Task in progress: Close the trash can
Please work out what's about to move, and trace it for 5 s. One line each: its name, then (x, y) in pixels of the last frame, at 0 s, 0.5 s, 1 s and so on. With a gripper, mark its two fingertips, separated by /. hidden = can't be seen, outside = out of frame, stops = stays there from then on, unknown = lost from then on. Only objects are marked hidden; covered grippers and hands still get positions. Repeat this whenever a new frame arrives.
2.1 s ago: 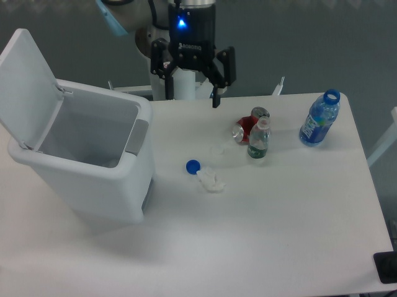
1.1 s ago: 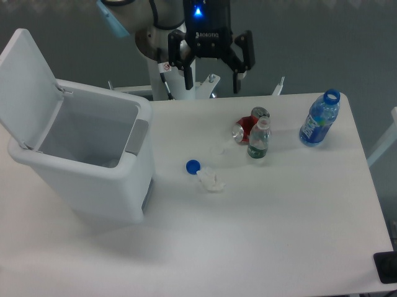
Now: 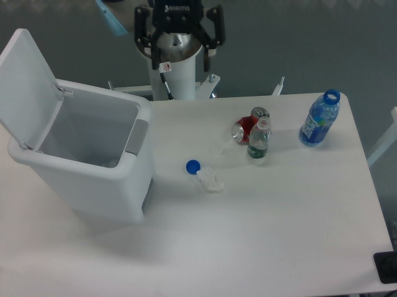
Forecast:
gripper: (203, 70)/(156, 68) (175, 56)/(123, 50) (137, 52)/(82, 39) (102, 35)/(47, 17) (61, 22)/outside (36, 39)/outside (10, 40)/outside outside outside outside outside

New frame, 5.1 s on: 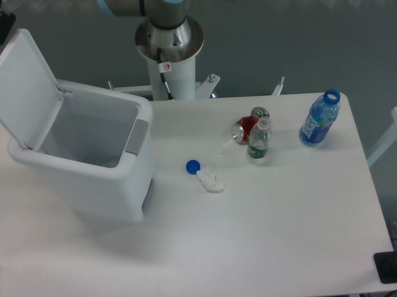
white trash can lid: (26, 90) (27, 90) (28, 90) (33, 92) (40, 94) (53, 99) (61, 106) (69, 112) (71, 116) (73, 118) (75, 120)
gripper: outside outside outside outside (9, 79)/outside (35, 88)/outside (61, 98)/(16, 76) (77, 107)/(32, 87) (92, 113)/(46, 94) (102, 118)/(57, 100) (114, 119)/(68, 102)

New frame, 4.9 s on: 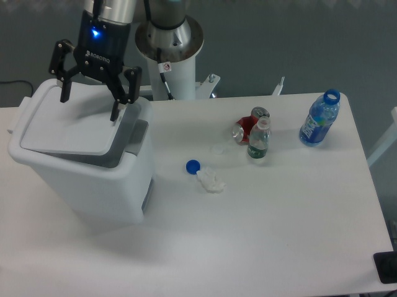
white trash can lid: (74, 119) (75, 121) (76, 123) (77, 124) (78, 125) stops
gripper: (111, 118)/(65, 101) (116, 120)/(70, 104) (117, 127)/(73, 111) (118, 128)/(74, 112) (119, 131)/(76, 115) (120, 135)/(77, 118) (121, 135)/(78, 119) (120, 136)/(79, 119) stops

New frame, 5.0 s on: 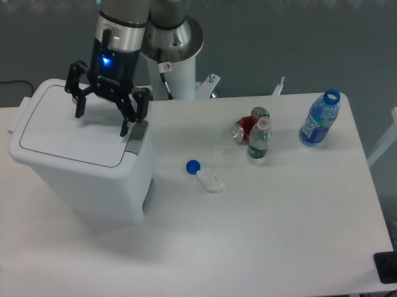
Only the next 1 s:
gripper: (122, 135)/(81, 118) (117, 123)/(75, 105) (194, 118)/(147, 107)

